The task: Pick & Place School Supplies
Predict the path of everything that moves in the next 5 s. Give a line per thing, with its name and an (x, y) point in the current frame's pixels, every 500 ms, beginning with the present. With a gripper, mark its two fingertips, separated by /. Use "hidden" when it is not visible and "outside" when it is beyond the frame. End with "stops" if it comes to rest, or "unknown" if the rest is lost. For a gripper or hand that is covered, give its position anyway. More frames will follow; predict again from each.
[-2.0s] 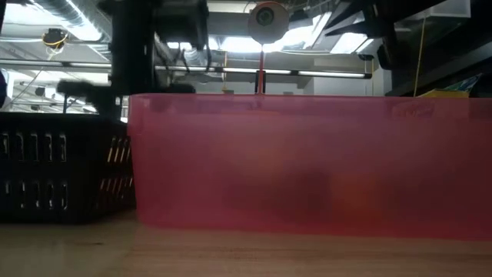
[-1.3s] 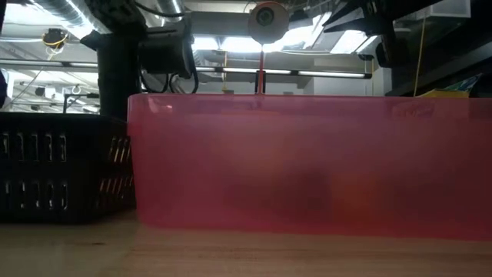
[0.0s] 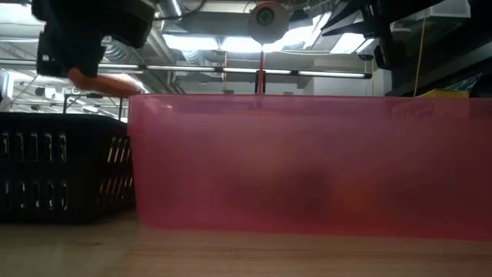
orange clamp: (103, 83) (65, 146) (38, 188) (37, 197) stops
orange clamp: hidden hidden hidden hidden hidden hidden hidden (151, 97) (118, 106) hidden hidden
robot's left gripper: (86, 87)/(88, 79) (101, 119)/(117, 99) (79, 133)/(109, 130) (92, 182)/(117, 180) (103, 179)/(121, 179) (105, 180)/(116, 179) (164, 154)/(173, 151) (169, 110)/(176, 103) (125, 107)/(133, 92) (175, 130)/(193, 122) (179, 177)/(196, 177)
robot's right gripper: (320, 24)/(322, 29) (322, 19)/(324, 25) (322, 20)/(324, 25) (322, 19)/(323, 24) (322, 19)/(323, 24) (322, 14)/(323, 20) (318, 13)/(319, 19) stops

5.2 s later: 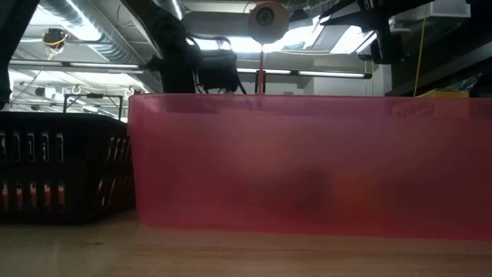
orange clamp: hidden hidden hidden hidden (152, 79) (133, 72) hidden hidden hidden hidden hidden
robot's left gripper: (185, 179)/(203, 178) (191, 182)/(201, 182) (193, 161)/(195, 161) (164, 59)/(165, 56) (150, 87)/(150, 85) (126, 84)/(125, 81) (123, 107)/(126, 80) (160, 88)/(169, 68) (181, 43)/(192, 21) (180, 39)/(190, 17) (181, 38)/(190, 18)
robot's right gripper: (318, 13)/(320, 18) (319, 15)/(320, 20) (319, 15)/(320, 20) (318, 18)/(319, 23) (317, 12)/(318, 18) (316, 9)/(318, 14) (318, 5)/(320, 10) (322, 41)/(324, 46) (316, 124)/(330, 140) (311, 132)/(333, 153) (305, 132)/(324, 151)

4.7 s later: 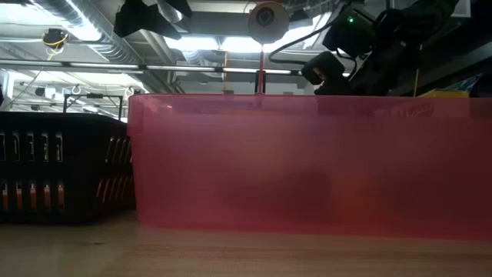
yellow-green clamp: hidden hidden hidden hidden (210, 90) (156, 95) hidden (154, 75) (152, 66) (143, 50) (141, 46)
robot's left gripper: (180, 39)/(190, 17) (181, 38)/(190, 18) (181, 38)/(190, 18) (181, 38)/(189, 19) (144, 52)/(156, 44) (135, 34)/(144, 26) (135, 33)/(143, 26) (129, 64)/(136, 66) (143, 50)/(151, 53) (143, 55)/(152, 57) (147, 59)/(149, 59)
robot's right gripper: (310, 133)/(330, 153) (297, 135)/(317, 156) (287, 134)/(295, 144) (254, 96)/(256, 101) (214, 72)/(216, 76) (154, 77)/(155, 81) (161, 89)/(162, 93) (161, 56)/(163, 60) (163, 36)/(164, 41) (155, 19)/(157, 25) (157, 14)/(159, 20)

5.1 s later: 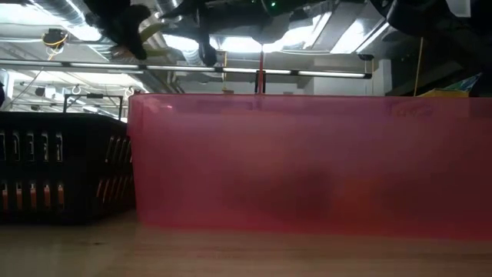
yellow-green clamp: (141, 46) (104, 75) hidden hidden hidden hidden hidden hidden hidden hidden hidden
robot's left gripper: (144, 59)/(146, 60) (109, 81)/(112, 82) (132, 127)/(136, 127) (119, 142)/(128, 143) (143, 93)/(155, 86) (145, 78)/(154, 68) (150, 72)/(159, 61) (158, 61)/(166, 48) (161, 56)/(168, 42) (162, 53)/(169, 38) (147, 45)/(152, 26)
robot's right gripper: (160, 13)/(163, 24) (192, 11)/(202, 36) outside outside (242, 17)/(253, 36) (226, 91)/(240, 104) (226, 132)/(242, 141) (216, 153)/(232, 162) (212, 167)/(229, 175) (220, 177)/(224, 179) (216, 129)/(219, 131)

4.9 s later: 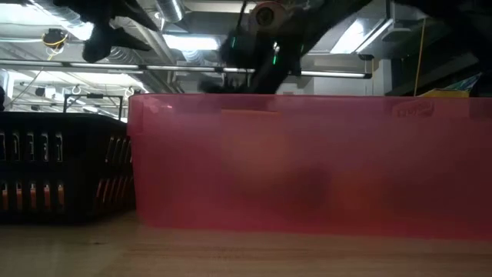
yellow-green clamp: hidden (198, 48) (192, 14) (191, 11) (190, 9) (169, 26) (130, 73) (110, 97) hidden hidden hidden
robot's left gripper: (152, 50)/(159, 33) outside outside outside outside (191, 0)/outside (128, 78)/(131, 76) (122, 116)/(125, 115) (125, 145)/(128, 145) (124, 136)/(139, 133) (170, 6)/outside
robot's right gripper: (217, 150)/(220, 152) (210, 56)/(212, 58) (203, 20)/(204, 23) (199, 11)/(200, 15) (198, 8)/(199, 11) outside/(212, 25) (230, 17)/(239, 35) outside/(236, 21) outside outside outside

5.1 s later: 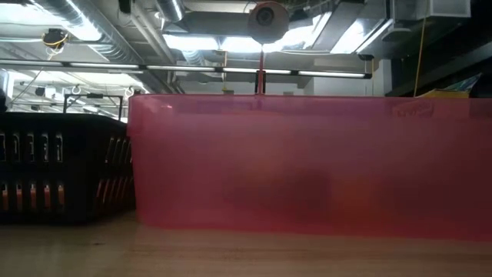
robot's left gripper: outside outside (129, 54)/(123, 42) (137, 83)/(135, 75) (137, 92)/(138, 80) stops
robot's right gripper: outside outside outside outside outside outside (426, 7)/(407, 33) (425, 33)/(402, 55) (417, 39)/(397, 58) stops

